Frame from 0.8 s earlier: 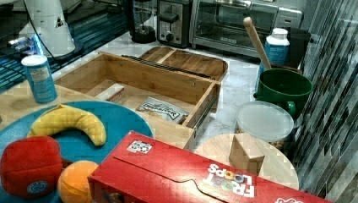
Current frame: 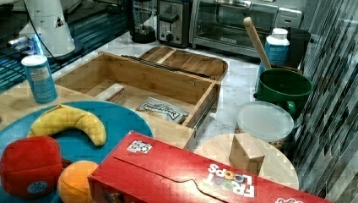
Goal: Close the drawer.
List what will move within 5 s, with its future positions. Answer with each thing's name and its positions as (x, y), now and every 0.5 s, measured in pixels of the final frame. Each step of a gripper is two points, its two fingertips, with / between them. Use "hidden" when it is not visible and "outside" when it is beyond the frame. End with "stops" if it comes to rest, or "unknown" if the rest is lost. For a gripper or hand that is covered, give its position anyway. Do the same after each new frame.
wooden drawer with black handle: (141, 96) (141, 96) (141, 96) (141, 96) (141, 96) (141, 96) (141, 96) (134, 102) (123, 111) (106, 126) (94, 137)
robot gripper: outside outside (173, 18)/(176, 18) (178, 30)/(181, 30) (183, 41)/(187, 42) (173, 52)/(177, 53) (163, 62)/(167, 63) (156, 72)/(160, 73) (150, 82)/(155, 83) (137, 96)/(142, 98) (126, 107)/(131, 108)

